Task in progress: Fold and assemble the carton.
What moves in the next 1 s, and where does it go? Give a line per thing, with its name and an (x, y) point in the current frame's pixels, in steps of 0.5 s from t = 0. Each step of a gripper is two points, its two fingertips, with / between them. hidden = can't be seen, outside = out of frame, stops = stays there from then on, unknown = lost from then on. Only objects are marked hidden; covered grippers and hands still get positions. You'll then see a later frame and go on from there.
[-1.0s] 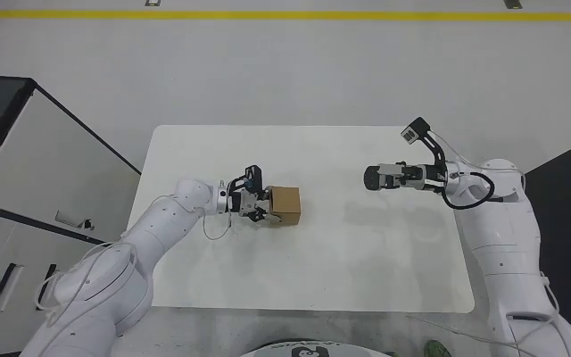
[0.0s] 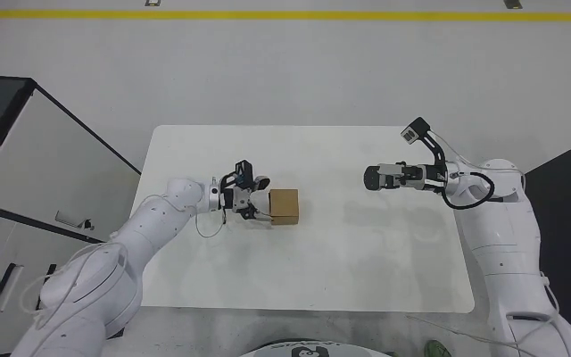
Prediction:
robot's left gripper: (268, 180)/(272, 222) (261, 169)/(265, 214) (240, 157)/(243, 210)

